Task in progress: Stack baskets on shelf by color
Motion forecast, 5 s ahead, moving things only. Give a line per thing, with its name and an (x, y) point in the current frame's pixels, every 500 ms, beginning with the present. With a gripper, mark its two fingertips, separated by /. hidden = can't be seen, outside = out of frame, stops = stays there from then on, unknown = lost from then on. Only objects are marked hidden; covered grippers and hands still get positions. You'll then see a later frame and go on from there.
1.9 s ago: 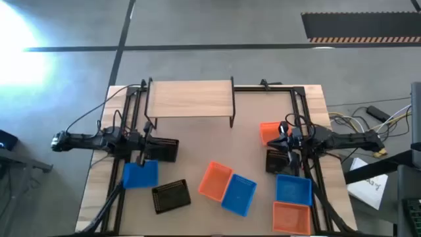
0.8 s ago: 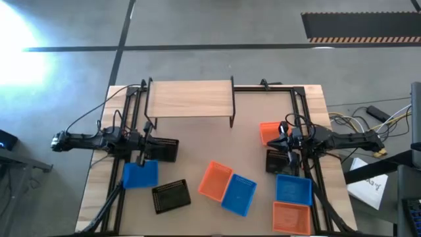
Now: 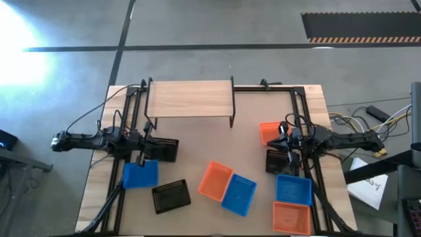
orange plastic basket: (216, 181) (216, 181) (216, 181) (216, 181) (216, 181) (216, 181) (216, 181) (216, 175) (216, 154) (215, 120) (218, 91)
robot's left gripper: (167, 147)/(167, 147) (167, 147)/(167, 147) (167, 147)/(167, 147) (152, 136)/(152, 136) (187, 140)/(187, 140) (215, 158)/(214, 162) (211, 188)/(206, 197) (212, 189)/(210, 193) (212, 183)/(212, 183) (209, 124)/(209, 124) (215, 104)/(215, 104)

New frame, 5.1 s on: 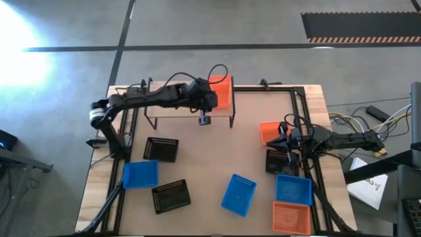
robot's left gripper: (216, 105)/(216, 105) (217, 104)/(217, 108) (209, 96)/(211, 102) (201, 90)/(204, 95) (207, 86)/(211, 92) (204, 90)/(207, 96) (202, 117)/(205, 124) (183, 145)/(187, 149) (171, 147)/(180, 151) (169, 148)/(177, 151) (180, 157)/(180, 157)

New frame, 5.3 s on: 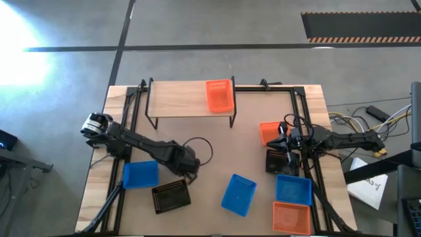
black plastic basket: (168, 155) (177, 134) (185, 112) (190, 95) (194, 95) stops
robot's left gripper: (185, 170)/(185, 170) (194, 176)/(194, 176) (185, 126)/(185, 126) (191, 107)/(191, 107) (193, 109)/(193, 109) (194, 108)/(194, 109) (191, 105)/(191, 111) (177, 147)/(177, 154) (153, 167)/(159, 170) (151, 171)/(161, 174) (164, 177)/(164, 177)

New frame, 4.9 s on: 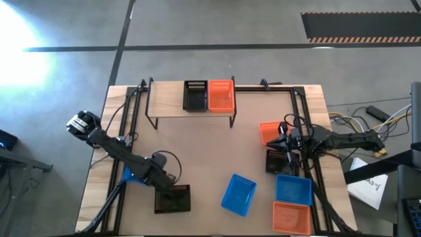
black plastic basket: (172, 199) (172, 205) (172, 209) stops
blue plastic basket: (141, 171) (156, 162) (166, 145) (162, 102) (165, 93) stops
robot's left gripper: (161, 175)/(162, 176) (170, 188)/(170, 188) (174, 157)/(174, 157) (163, 114)/(163, 114) (165, 107)/(165, 107) (167, 108)/(167, 109) (169, 102)/(169, 109) (183, 118)/(185, 126) (216, 154)/(216, 164) (225, 157)/(226, 166) (235, 159)/(235, 168)

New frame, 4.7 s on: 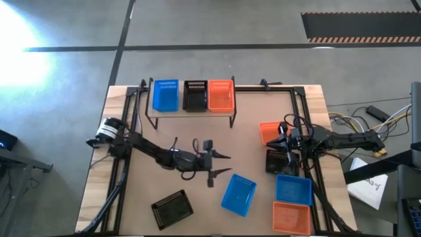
black plastic basket: (172, 209) (172, 209) (172, 209) (172, 209) (172, 209) (172, 209) (179, 207) (185, 205) (182, 180) (186, 161) (186, 161)
robot's left gripper: (231, 158)/(231, 168) (236, 157)/(236, 166) (228, 158)/(228, 166) (204, 162)/(205, 170) (197, 175)/(194, 184) (189, 192)/(186, 201) (191, 195)/(188, 201) (193, 185)/(193, 185) (188, 160)/(188, 161) (186, 144)/(186, 144) (187, 141)/(188, 149)

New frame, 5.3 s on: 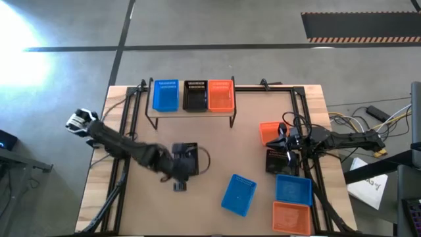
black plastic basket: (186, 161) (186, 161) (189, 160) (193, 139) (195, 110) (195, 90) (195, 94) stops
robot's left gripper: (194, 165)/(195, 174) (192, 172)/(193, 179) (189, 173)/(189, 174) (195, 162)/(195, 162) (194, 108)/(194, 108) (197, 105)/(197, 105) (197, 103)/(197, 106) (197, 104)/(198, 111) (198, 107)/(199, 113) (197, 107)/(197, 108) (194, 105)/(194, 107)

